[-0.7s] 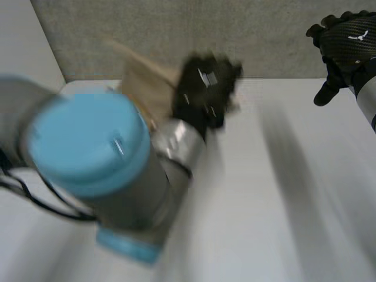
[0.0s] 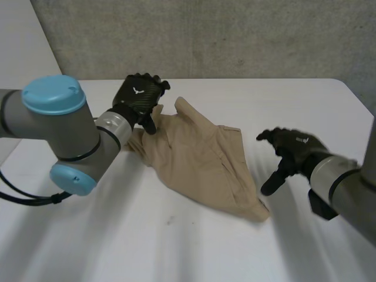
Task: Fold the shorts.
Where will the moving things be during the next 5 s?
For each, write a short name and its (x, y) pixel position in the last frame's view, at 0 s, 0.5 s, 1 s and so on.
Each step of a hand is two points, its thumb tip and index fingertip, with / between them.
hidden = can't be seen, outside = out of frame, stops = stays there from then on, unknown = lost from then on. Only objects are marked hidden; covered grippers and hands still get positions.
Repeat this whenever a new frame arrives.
khaki shorts: (197, 159) (197, 160) (198, 162) (188, 149) (173, 110) (181, 132) (184, 157) (179, 157) (179, 157) (185, 166) (198, 189)
left robot hand: (152, 132)/(169, 88) (173, 139)/(188, 107) (194, 146)/(208, 125) (187, 121)/(201, 100) outside (152, 75)/(156, 56) (146, 83)/(153, 43) (135, 140)/(143, 86) (123, 226)/(129, 181) (118, 244)/(124, 205) (120, 249)/(130, 222)
right robot hand: (264, 192)/(257, 139) (247, 204)/(239, 164) (230, 215)/(220, 190) (235, 182)/(223, 161) outside (258, 82)/(253, 63) (259, 104)/(248, 69) (262, 151)/(242, 107) (262, 182)/(243, 156) (271, 181)/(255, 164) (303, 203)/(280, 184)

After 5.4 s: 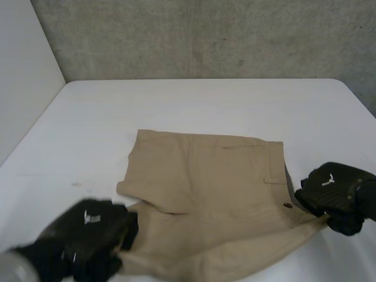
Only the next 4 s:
khaki shorts: (209, 207) (200, 164) (200, 166) (201, 167) (218, 173) (232, 180) (211, 185) (211, 187) (213, 187)
left robot hand: (122, 254)/(134, 235) (139, 125)/(145, 106) (157, 129)/(168, 81) (145, 162)/(157, 109) (138, 168)/(148, 112) (140, 163)/(149, 105) (167, 159)/(175, 100) (182, 197)/(184, 142) (132, 136)/(133, 72)
right robot hand: (329, 221)/(300, 200) (287, 134)/(277, 118) (286, 136)/(277, 87) (287, 182)/(274, 148) (309, 161)/(300, 143) (301, 147)/(285, 118) (234, 161)/(217, 114) (239, 186)/(223, 140) (290, 119)/(285, 55)

